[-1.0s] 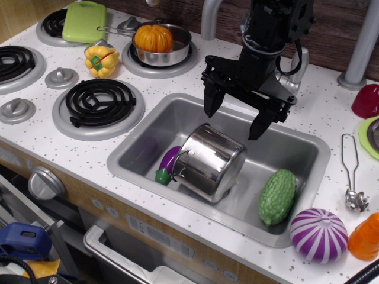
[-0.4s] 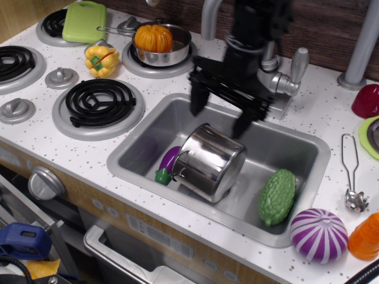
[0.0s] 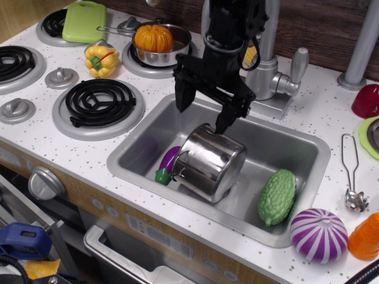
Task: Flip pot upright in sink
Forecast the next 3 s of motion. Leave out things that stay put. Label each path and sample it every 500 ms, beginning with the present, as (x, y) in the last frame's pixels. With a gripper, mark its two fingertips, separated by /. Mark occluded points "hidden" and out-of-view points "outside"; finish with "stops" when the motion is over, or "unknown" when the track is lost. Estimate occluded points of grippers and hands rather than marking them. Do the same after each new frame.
steel pot: (209, 163) (209, 163) (209, 163) (209, 163) (209, 163) (215, 165) (200, 154)
black robot gripper: (181, 112)/(218, 134) (173, 120)/(210, 136) (172, 135)/(207, 143) (182, 141)/(218, 141) (190, 146)/(226, 141) (220, 151)/(231, 150) (229, 159)/(234, 160)

